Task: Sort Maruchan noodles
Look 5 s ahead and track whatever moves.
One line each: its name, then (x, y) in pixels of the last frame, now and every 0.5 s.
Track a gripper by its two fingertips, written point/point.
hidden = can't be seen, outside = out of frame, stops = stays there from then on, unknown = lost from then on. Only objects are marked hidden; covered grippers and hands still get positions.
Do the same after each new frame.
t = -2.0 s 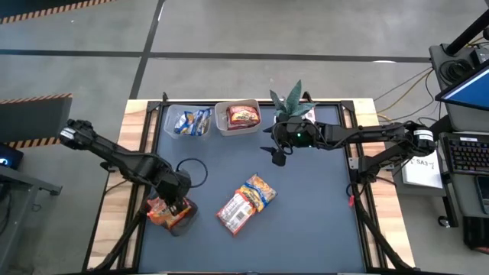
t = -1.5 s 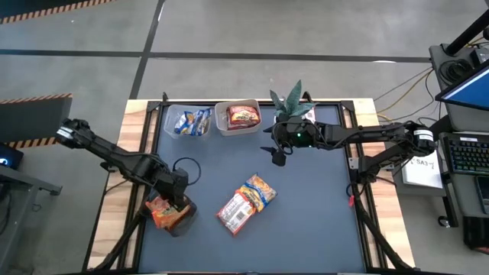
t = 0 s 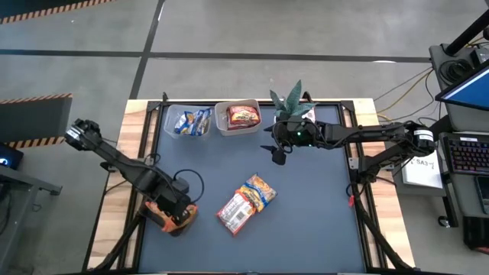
blue noodle packet: (257, 192) (257, 192) (257, 192) (257, 192) (255, 193) (252, 193) (249, 191) (246, 182) (244, 173) (242, 165) (242, 166)
robot's left gripper: (175, 213)/(175, 213) (176, 225)/(176, 225) (174, 225)/(174, 225) (175, 207)/(175, 207) (217, 178)/(217, 178) (226, 165)/(226, 165) (225, 163)/(225, 163) (226, 169)/(226, 169) (233, 172)/(233, 172) (238, 170)/(238, 170) (230, 167)/(230, 167)
robot's right gripper: (261, 146)/(264, 131) (261, 146)/(264, 131) (261, 146)/(264, 131) (261, 148)/(265, 135) (261, 172)/(262, 166) (263, 184)/(264, 183) (250, 178)/(250, 176) (245, 164)/(246, 162) (262, 168)/(262, 167) (260, 166)/(261, 165) (257, 167)/(265, 162)

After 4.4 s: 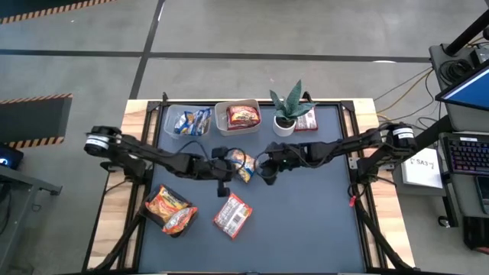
robot's left gripper: (239, 173)/(239, 173) (230, 168)/(230, 168) (230, 167)/(230, 167) (229, 168)/(229, 168) (231, 167)/(231, 167) (234, 167)/(234, 167) (232, 166)/(232, 166) (227, 163)/(227, 165) (225, 155)/(227, 167) (231, 162)/(233, 174) (236, 168)/(236, 173)
robot's right gripper: (260, 166)/(261, 165) (259, 168)/(265, 163) (252, 167)/(262, 161) (244, 167)/(252, 162) (242, 166)/(249, 162) (244, 165)/(247, 163) (244, 163)/(246, 160) (244, 170)/(246, 165) (241, 171)/(242, 166) stops

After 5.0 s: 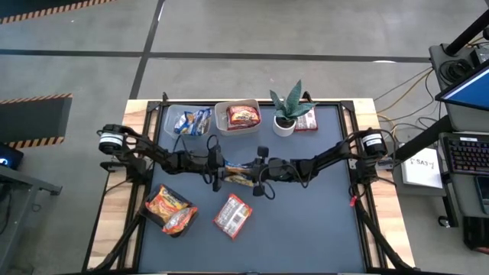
blue noodle packet: (238, 173) (236, 165) (202, 134) (186, 119) (180, 120) stops
robot's left gripper: (236, 168)/(236, 173) (236, 164)/(237, 168) (209, 127)/(212, 131) (170, 106)/(174, 108) (173, 110)/(176, 113) (176, 117)/(178, 120) (177, 108)/(181, 113) (175, 102)/(179, 110) (174, 104)/(174, 104) (176, 113)/(176, 113) (188, 111)/(188, 111)
robot's right gripper: (240, 171)/(241, 166) (247, 159)/(249, 154) (259, 146)/(261, 140) (257, 147)/(259, 141) (258, 148)/(260, 142) (258, 149)/(260, 143) (259, 149)/(260, 144) (259, 150)/(261, 144) (260, 151)/(262, 146) (260, 151)/(262, 146) (257, 154)/(259, 149)

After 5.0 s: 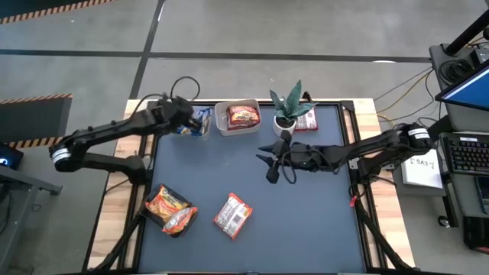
orange and white noodle packet: (232, 216) (232, 216) (232, 216) (231, 217) (235, 196) (238, 195) (239, 195) (238, 196) (236, 196) (232, 196) (231, 196)
robot's left gripper: (188, 111)/(188, 111) (214, 142)/(214, 142) (216, 160)/(216, 160) (217, 168)/(217, 169) (219, 171)/(219, 171) (224, 184)/(224, 184) (231, 203)/(231, 203) (228, 201)/(228, 201) (226, 202)/(226, 202) (221, 200)/(221, 200) (216, 202)/(216, 202)
robot's right gripper: (257, 154)/(259, 149) (243, 169)/(244, 164) (239, 199)/(239, 195) (233, 214)/(233, 213) (238, 190)/(238, 190) (251, 181)/(251, 181) (254, 183)/(254, 183) (252, 189)/(258, 183) (250, 190)/(258, 183) (245, 193)/(251, 186) (242, 193)/(247, 186)

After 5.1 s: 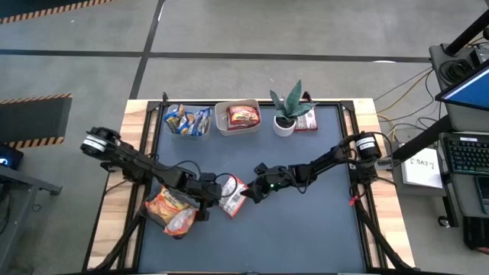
orange and white noodle packet: (231, 196) (231, 196) (230, 197) (229, 198) (228, 198) (227, 194) (220, 187) (198, 181) (180, 186) (167, 194) (168, 201)
robot's left gripper: (217, 204)/(217, 204) (217, 203)/(217, 203) (217, 203)/(217, 203) (217, 203)/(217, 203) (217, 203)/(217, 203) (220, 198)/(220, 198) (204, 192)/(204, 192) (188, 159)/(188, 159) (176, 139)/(176, 139) (172, 136)/(172, 136) (176, 139)/(176, 139)
robot's right gripper: (241, 194)/(246, 187) (238, 196)/(243, 189) (233, 200)/(238, 193) (234, 199)/(236, 194) (234, 196)/(235, 194) (236, 192)/(236, 192) (230, 186)/(230, 185) (211, 177)/(211, 177) (190, 183)/(190, 183) (177, 190)/(176, 190) (177, 194)/(177, 192)

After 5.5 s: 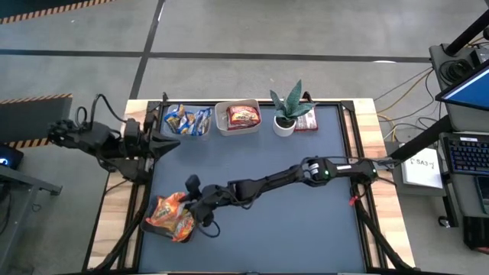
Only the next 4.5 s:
orange and white noodle packet: (170, 209) (169, 212) (170, 213) (169, 214) (168, 216) (168, 217) (169, 220) (172, 218) stops
robot's left gripper: (181, 142)/(181, 142) (193, 154)/(193, 154) (183, 189)/(183, 189) (181, 213)/(181, 213) (167, 221)/(167, 221) (175, 219)/(175, 219) (169, 224)/(169, 224) (179, 241)/(179, 241) (173, 240)/(173, 240) (170, 226)/(170, 226)
robot's right gripper: (181, 204)/(180, 200) (186, 199)/(184, 195) (202, 191)/(200, 186) (224, 184)/(224, 182) (227, 181)/(227, 178) stops

